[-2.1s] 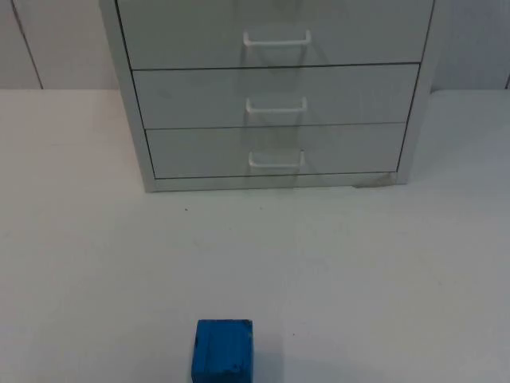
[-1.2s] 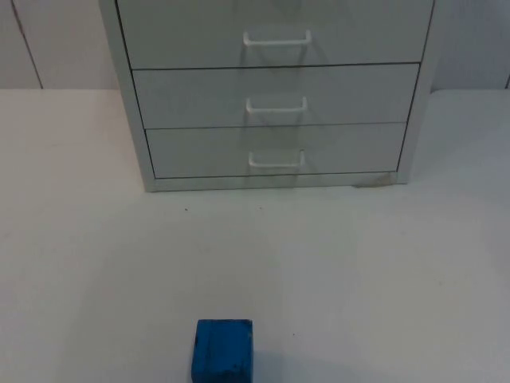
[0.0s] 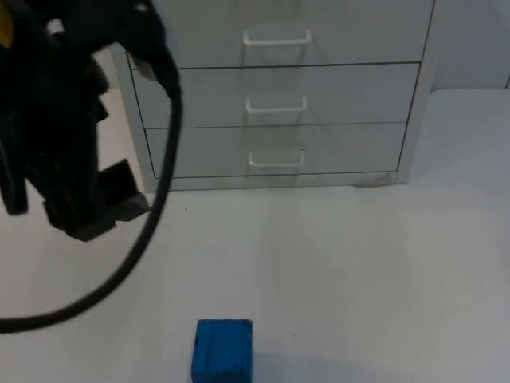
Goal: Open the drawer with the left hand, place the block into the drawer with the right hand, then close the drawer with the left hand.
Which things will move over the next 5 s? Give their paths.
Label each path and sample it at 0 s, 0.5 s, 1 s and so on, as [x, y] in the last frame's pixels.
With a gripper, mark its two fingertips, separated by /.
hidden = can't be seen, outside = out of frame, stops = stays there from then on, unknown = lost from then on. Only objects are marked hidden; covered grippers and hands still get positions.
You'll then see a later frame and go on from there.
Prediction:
grey drawer with white handle: [276, 150] [276, 150] [276, 150] [276, 150] [276, 150] [276, 150] [278, 166] [281, 183] [284, 195] stops
robot's left gripper: [102, 132]/[128, 204] [210, 161]/[216, 228] [262, 176]/[262, 221] [284, 168]/[283, 210] [276, 166]/[276, 205] [278, 173]/[279, 180] [278, 207]/[279, 212] [288, 265]/[288, 270] [288, 269]/[288, 274] [290, 263]/[295, 309] [291, 264]/[295, 315]

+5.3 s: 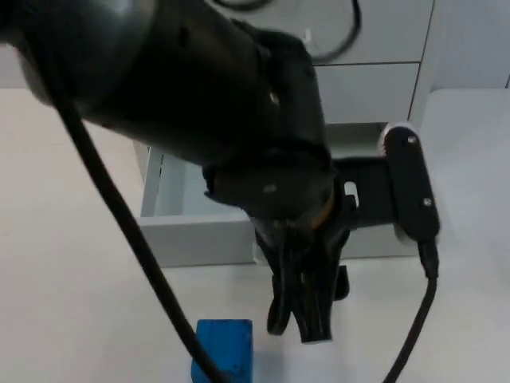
robot's left gripper: [308, 235]/[315, 289] [284, 247]/[307, 289] [176, 193]/[217, 213] [11, 174]/[64, 180] outside outside outside outside outside outside outside
robot's right gripper: outside outside outside outside outside outside outside [305, 299]/[359, 221] [225, 349]/[262, 264] [224, 381]/[246, 294] outside/[245, 322]

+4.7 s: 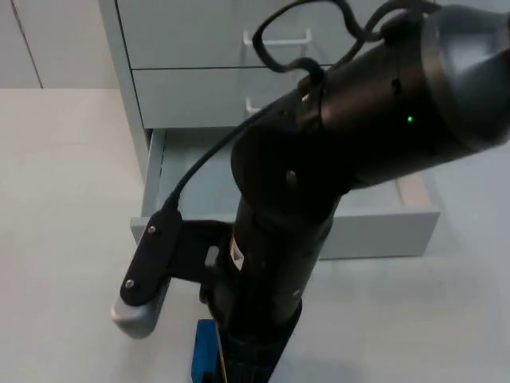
blue block: [222, 353] [222, 350] [233, 325] [278, 271] [361, 198] [377, 154] [357, 153] [343, 165] [329, 178] stops
robot's right gripper: outside/[248, 311] [233, 381]/[243, 333] [247, 331]/[257, 281] [290, 289]/[309, 242] [362, 189]/[398, 168] [371, 157]/[414, 146] [351, 160]/[392, 155] [324, 172]/[361, 168] [314, 186]/[360, 179] [314, 151]/[370, 146] [329, 191]/[390, 181]

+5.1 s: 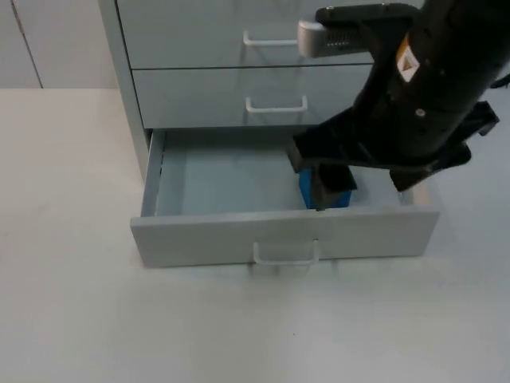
robot's left gripper: outside outside outside outside outside [27, 140]/[27, 140] [163, 161]/[163, 161] [266, 206]/[266, 206] [294, 253]/[294, 253] [276, 269]/[276, 269] [283, 253]/[283, 253]
robot's right gripper: [333, 194]/[395, 182] [429, 199]/[492, 191] outside outside outside outside outside outside outside outside outside

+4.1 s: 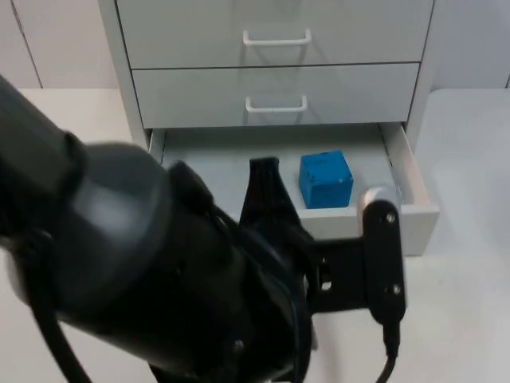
grey drawer with white handle: [284, 195] [283, 193] [282, 191] [281, 189] [279, 174] [277, 159] [276, 153] stops
blue block: [326, 180] [325, 178] [324, 176] [324, 174] [320, 153] hidden hidden hidden hidden hidden hidden
robot's left gripper: [288, 261]/[288, 261] [276, 262]/[276, 262] [284, 247]/[284, 247] [276, 232]/[276, 232] [283, 208]/[283, 208] [260, 164]/[260, 164] [259, 157]/[259, 157] [305, 201]/[305, 201] [303, 244]/[303, 244] [209, 203]/[209, 203] outside

